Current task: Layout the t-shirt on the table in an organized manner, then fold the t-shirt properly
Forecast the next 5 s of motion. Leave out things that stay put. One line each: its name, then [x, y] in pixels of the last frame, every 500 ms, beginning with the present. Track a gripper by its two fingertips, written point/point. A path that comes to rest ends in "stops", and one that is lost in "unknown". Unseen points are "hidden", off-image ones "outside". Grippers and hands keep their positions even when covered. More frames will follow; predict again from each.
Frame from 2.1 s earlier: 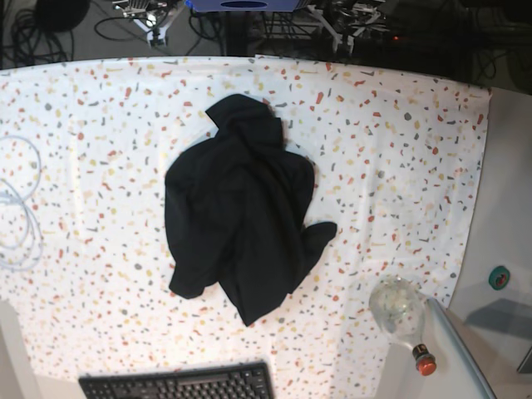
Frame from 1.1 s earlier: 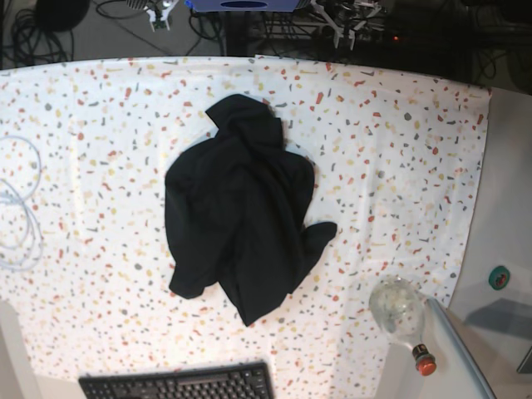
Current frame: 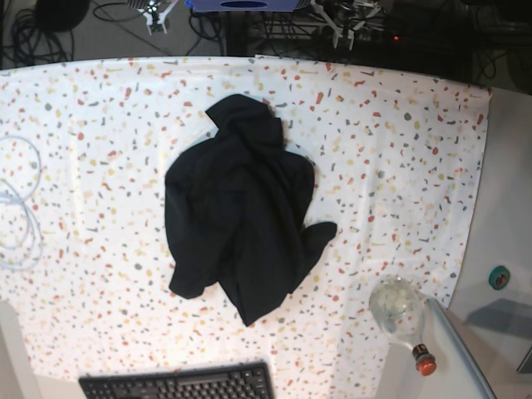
robot's left gripper: [334, 16]/[334, 16] [334, 14]/[334, 14] [351, 11]/[351, 11] [378, 16]/[378, 16] [388, 33]/[388, 33] [407, 69]/[406, 69] [450, 83]/[414, 78] [473, 93]/[437, 97] [473, 97]/[437, 102] [423, 166]/[387, 171] [339, 247]/[304, 259]
robot's right gripper: [172, 5]/[172, 5] [172, 5]/[172, 5] outside outside [54, 30]/[54, 30] [142, 120]/[141, 120] [220, 162]/[193, 164] [197, 185]/[176, 177] [218, 186]/[197, 178] [192, 177]/[191, 177] [186, 174]/[185, 174]

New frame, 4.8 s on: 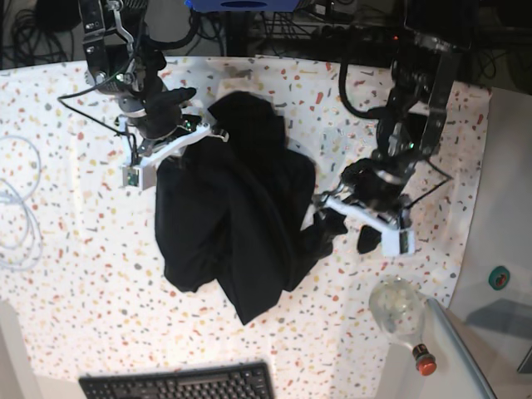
black t-shirt: [234, 204] [233, 204] [231, 202] [236, 232] [202, 273] [224, 262] [254, 235] [276, 206] [274, 208] [268, 210] [255, 209]
robot's left gripper: [363, 241]/[325, 245] [329, 246]/[297, 261] [294, 269]/[294, 269] [286, 326]/[285, 326] outside [268, 314]/[267, 314] [411, 166]/[410, 166] [413, 141]/[412, 141] [417, 169]/[417, 169] [367, 284]/[366, 284] outside
robot's right gripper: [185, 174]/[184, 174] [185, 174]/[184, 174] [175, 166]/[174, 166] [134, 243]/[133, 243] outside [9, 311]/[9, 311] [175, 206]/[175, 206] [153, 199]/[152, 199] [163, 200]/[138, 195] [187, 195]/[164, 191] [162, 174]/[161, 174]

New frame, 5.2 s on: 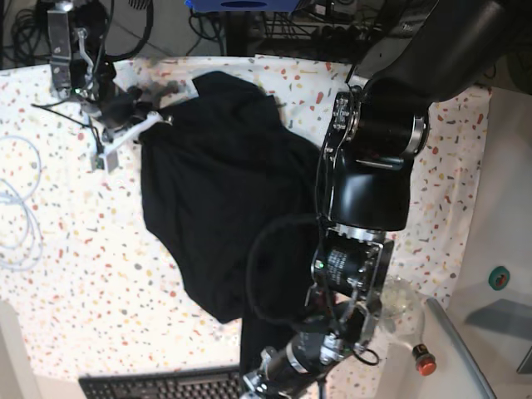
black t-shirt: [238, 202] [216, 195] [208, 200] [207, 200] [201, 199] [190, 201] [187, 205] [185, 205] [185, 205] [183, 206] [170, 209]
robot's left gripper: outside [222, 387]/[167, 393] [358, 311]/[311, 320] [354, 297]/[310, 307] [372, 271]/[351, 274] [459, 184]/[459, 184] [498, 136]/[498, 136] [503, 134]/[502, 134] stops
robot's right gripper: [145, 150]/[144, 150] [113, 151]/[112, 151] [102, 149]/[100, 149] [105, 148]/[103, 148] [90, 156]/[88, 156] [60, 179]/[45, 174] [195, 226]/[177, 229] [252, 223]/[227, 224] [257, 225]/[230, 225] [213, 246]/[212, 246] [140, 264]/[139, 264]

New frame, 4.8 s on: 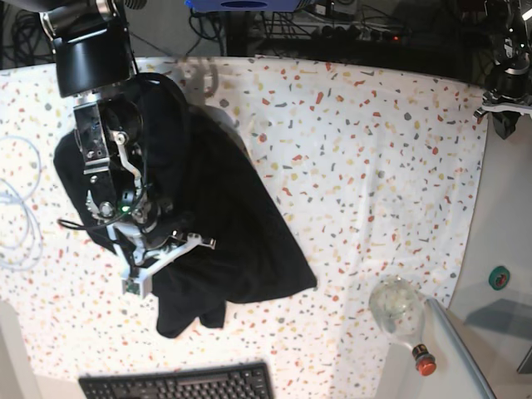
black t-shirt: [175, 207] [161, 212] [155, 214] [155, 214] [159, 212] [172, 203] [175, 201] [177, 202] [195, 190] [211, 178] [211, 178]
robot's left gripper: [503, 134]/[503, 134] [503, 134]/[503, 134] [503, 134]/[503, 134] [503, 130]/[503, 130] [503, 131]/[503, 131] [504, 132]/[504, 132] [504, 131]/[504, 131] [504, 136]/[504, 137] [504, 137]/[504, 137] [474, 147]/[461, 154] [411, 118]/[394, 125]
robot's right gripper: [170, 258]/[169, 258] [140, 256]/[124, 248] [251, 212]/[251, 212] [234, 231]/[234, 231] [241, 215]/[240, 215] [281, 177]/[280, 177] [302, 250]/[302, 250] [252, 241]/[252, 241] [285, 199]/[285, 199] [290, 217]/[290, 217] [198, 227]/[197, 227]

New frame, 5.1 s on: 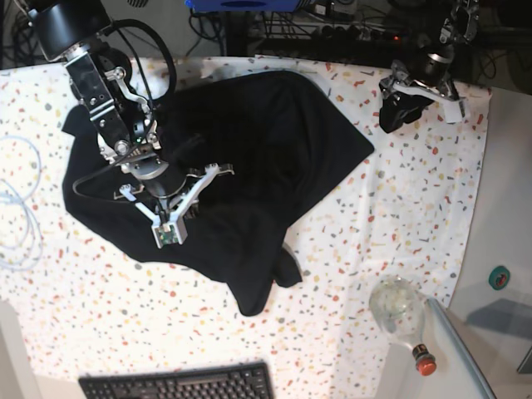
black t-shirt: [211, 178] [211, 178] [211, 178] [212, 178] [217, 178] [213, 200] [200, 227] [199, 217] [215, 215] [219, 205] [218, 205]
robot's left gripper: [405, 122]/[388, 129] [363, 151]/[346, 157] [346, 153]/[345, 154] [351, 154]/[351, 154] [370, 155]/[370, 155] [373, 198]/[373, 198] [350, 221]/[349, 221] [350, 179]/[350, 179] [384, 225]/[383, 225] [388, 216]/[388, 216] [388, 201]/[387, 201]
robot's right gripper: [193, 222]/[193, 222] [131, 220]/[131, 220] [66, 163]/[43, 148] [60, 128]/[49, 118] [66, 123]/[65, 122] [30, 204]/[30, 204] [5, 206]/[5, 205] [48, 139]/[47, 138] [43, 142]/[43, 141] [53, 125]/[52, 124] [30, 150]/[30, 149]

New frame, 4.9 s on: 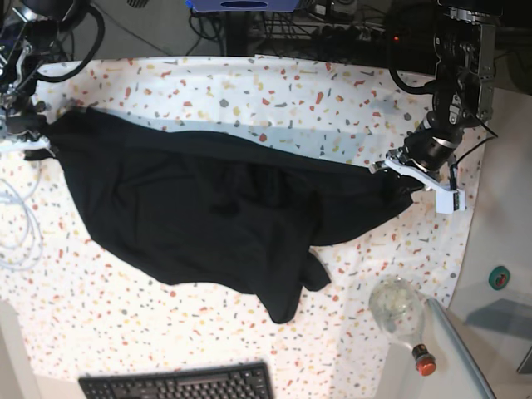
black t-shirt: [219, 205] [217, 204] [217, 203] [216, 203] [216, 203] [215, 202] [203, 218] [177, 278] [182, 262] [187, 245] [190, 233]
robot's left gripper: [388, 200]/[387, 200] [387, 200]/[386, 201] [387, 200]/[386, 201] [388, 194]/[387, 194] [388, 194]/[387, 194] [388, 194]/[387, 194] [363, 240]/[362, 240] outside [336, 356]/[335, 356] [365, 201]/[364, 201] [371, 182]/[370, 182]
robot's right gripper: [25, 153]/[25, 152] [18, 171]/[7, 157] [49, 135]/[40, 120] [53, 130]/[45, 115] [55, 138]/[47, 122] [56, 139]/[49, 125] [21, 188]/[20, 187] outside outside [13, 145]/[12, 145] [29, 118]/[28, 118]

